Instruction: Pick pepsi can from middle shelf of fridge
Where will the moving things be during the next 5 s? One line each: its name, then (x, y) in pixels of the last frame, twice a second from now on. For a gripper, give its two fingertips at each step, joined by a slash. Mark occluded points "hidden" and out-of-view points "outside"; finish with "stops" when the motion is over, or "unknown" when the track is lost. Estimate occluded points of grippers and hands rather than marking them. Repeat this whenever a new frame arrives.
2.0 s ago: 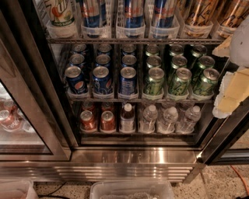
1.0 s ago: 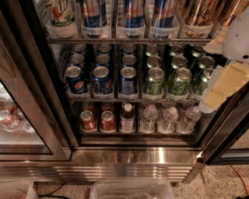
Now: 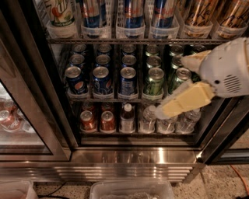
robot gripper: (157, 114)/(182, 60) (136, 117)/(167, 66) (124, 108)/(160, 58) (123, 108)/(159, 61) (119, 109)/(160, 66) (111, 110)/(153, 74) (91, 104)/(139, 68) (91, 103)/(140, 68) (78, 107)/(132, 72) (66, 112)/(125, 76) (70, 108)/(130, 75)

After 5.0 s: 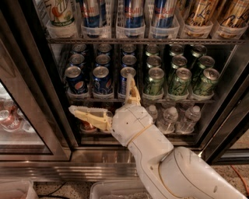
robot gripper: (70, 108)/(130, 75) (73, 112)/(130, 81) (75, 115)/(130, 86) (76, 118)/(129, 89) (74, 118)/(126, 91) (70, 119)/(121, 93) (61, 122)/(111, 95) (62, 120)/(113, 94) (61, 116)/(115, 94) (64, 115)/(117, 94) (70, 114)/(122, 93)

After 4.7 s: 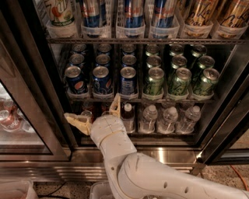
robot gripper: (65, 115)/(118, 94) (72, 114)/(124, 93) (79, 113)/(129, 92) (87, 106)/(120, 92) (86, 106)/(121, 92) (88, 104)/(121, 92) (88, 101)/(121, 89) (87, 97)/(118, 85) (86, 89)/(114, 79) (86, 86)/(113, 76) (86, 82)/(114, 73)

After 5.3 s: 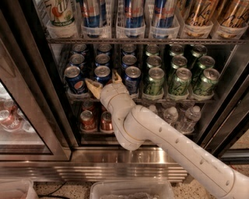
blue pepsi can: (103, 80) (104, 79) (104, 79) (104, 79) (104, 79) (102, 78) (100, 77) (100, 78) (99, 84) (98, 91) (97, 97)
robot gripper: (86, 80)/(114, 71) (88, 79)/(114, 71) (89, 78)/(113, 70) (90, 78)/(113, 71) (90, 79)/(113, 71) (88, 79)/(110, 70) (86, 79)/(108, 68) (87, 84)/(109, 70) (86, 91)/(107, 74) (85, 100)/(105, 80) (84, 107)/(104, 85)

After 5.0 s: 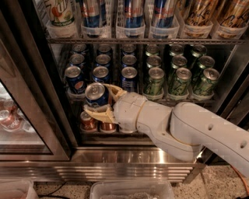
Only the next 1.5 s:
blue pepsi can: (97, 97) (97, 100) (99, 104) (101, 107)
robot gripper: (84, 107)/(104, 85) (84, 112)/(104, 88) (86, 117)/(105, 91) (87, 121)/(106, 93)

